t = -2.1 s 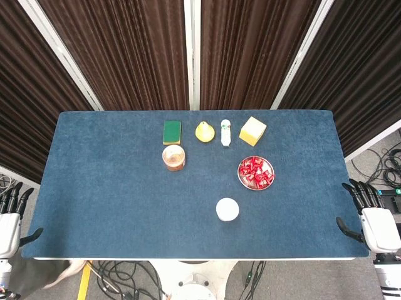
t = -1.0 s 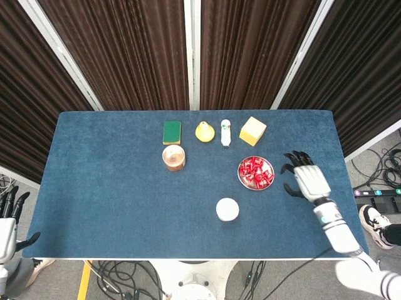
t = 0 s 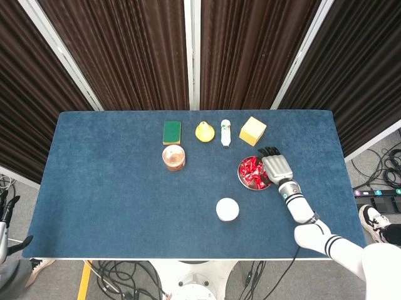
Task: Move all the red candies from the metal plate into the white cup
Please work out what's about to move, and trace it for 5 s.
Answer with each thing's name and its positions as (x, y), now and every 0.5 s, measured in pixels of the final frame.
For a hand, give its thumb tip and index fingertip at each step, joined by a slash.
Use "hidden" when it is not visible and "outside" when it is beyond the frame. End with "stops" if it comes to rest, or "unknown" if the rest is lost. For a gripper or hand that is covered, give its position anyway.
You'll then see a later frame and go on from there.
red wrapped candy: (257, 178) (257, 177) (257, 176) (252, 181) (234, 198) (224, 210) stops
red wrapped candy: (259, 172) (259, 172) (259, 174) hidden (259, 179) hidden (259, 179) (259, 179) (259, 178) (256, 176) (248, 179)
left robot hand: (32, 236)/(19, 196) (31, 236)/(18, 196) (30, 237)/(16, 197) (29, 238)/(16, 197) (28, 239)/(13, 199) (27, 240)/(12, 200) (29, 240)/(14, 200) (29, 240)/(15, 200) (29, 240)/(14, 200) (28, 241)/(13, 201) (27, 241)/(11, 201)
right robot hand: (261, 176)/(258, 163) (258, 177)/(253, 161) (258, 177)/(254, 166) (255, 184)/(249, 174) (238, 200)/(231, 193) (234, 200)/(226, 191) (252, 189)/(244, 177) (262, 184)/(257, 174) (262, 182)/(257, 174) (258, 180)/(254, 173) (250, 183)/(246, 177)

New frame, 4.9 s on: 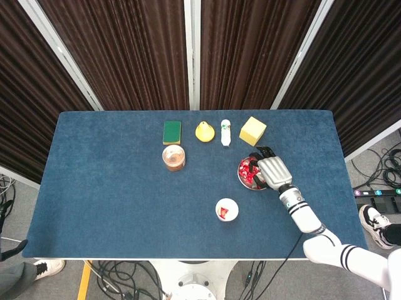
red wrapped candy: (253, 172) (229, 205) (224, 211) stops
red wrapped candy: (249, 177) (249, 177) (249, 177) (249, 177) (249, 177) (249, 177) (249, 178) (242, 181) (227, 208) (223, 208) (223, 208)
right robot hand: (254, 177)/(251, 171) (232, 207)/(226, 202) (232, 212)/(221, 196) (261, 182)/(256, 169) (254, 182)/(250, 170) (254, 180)/(249, 170) (253, 180)/(250, 174) (245, 184)/(241, 178) (232, 209)/(227, 204) (234, 200)/(223, 187) (250, 176)/(244, 163)

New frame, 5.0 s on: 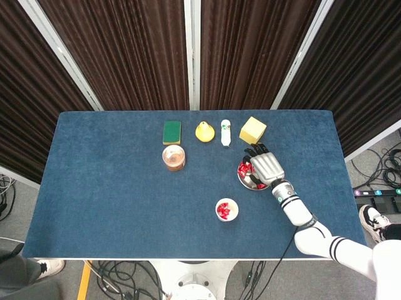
red wrapped candy: (242, 171) (242, 171) (244, 172) (238, 176) (231, 194) (227, 211) stops
red wrapped candy: hidden hidden hidden hidden (257, 168) (257, 168) hidden (257, 168) (257, 168) (249, 176) (233, 192)
right robot hand: (250, 176)/(244, 163) (248, 177)/(242, 164) (247, 177)/(242, 167) (241, 178)/(236, 172) (234, 197)/(228, 190) (234, 203)/(224, 194) (252, 180)/(246, 169) (263, 174)/(259, 163) (260, 173)/(256, 163) (251, 178)/(248, 172) (236, 195)/(230, 189)

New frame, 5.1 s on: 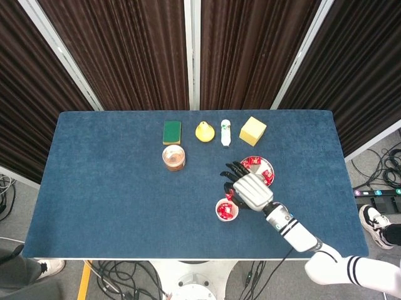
red wrapped candy: (230, 196) (227, 206) stops
red wrapped candy: (246, 164) (246, 164) (246, 164) (246, 164) (246, 166) (246, 168) (243, 170) (237, 181) (229, 201) (226, 206) (225, 207)
right robot hand: (232, 198)/(227, 193) (230, 207)/(223, 200) (242, 185)/(234, 172) (247, 174)/(242, 161) (249, 171)/(246, 162) (248, 172)/(245, 164) (245, 173)/(242, 166) (238, 186)/(234, 178) (230, 205)/(224, 199) (235, 197)/(227, 189) (257, 177)/(252, 162)

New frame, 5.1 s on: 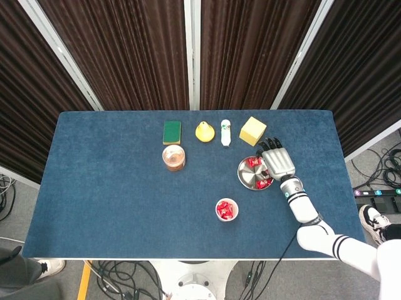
red wrapped candy: (254, 162) (253, 163) (253, 163) (253, 166) (243, 178) (232, 194) (230, 208) stops
right robot hand: (263, 172)/(258, 156) (259, 169)/(255, 157) (259, 168)/(255, 158) (257, 169)/(255, 162) (247, 181)/(243, 175) (236, 197)/(230, 190) (239, 206)/(230, 196) (262, 188)/(256, 176) (272, 185)/(267, 171) (267, 186)/(262, 174) (261, 188)/(258, 181)

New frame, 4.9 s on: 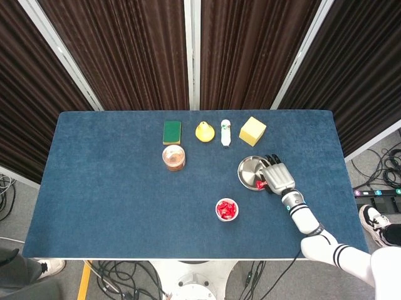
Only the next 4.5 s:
red wrapped candy: (261, 184) (239, 192) (231, 205) (228, 208) stops
right robot hand: (266, 186)/(263, 179) (243, 194)/(240, 188) (232, 208)/(226, 201) (243, 199)/(234, 187) (268, 185)/(262, 175) (278, 181)/(274, 170) (272, 180)/(267, 170) (265, 180)/(262, 170) (267, 179)/(264, 171) (263, 179)/(260, 171)

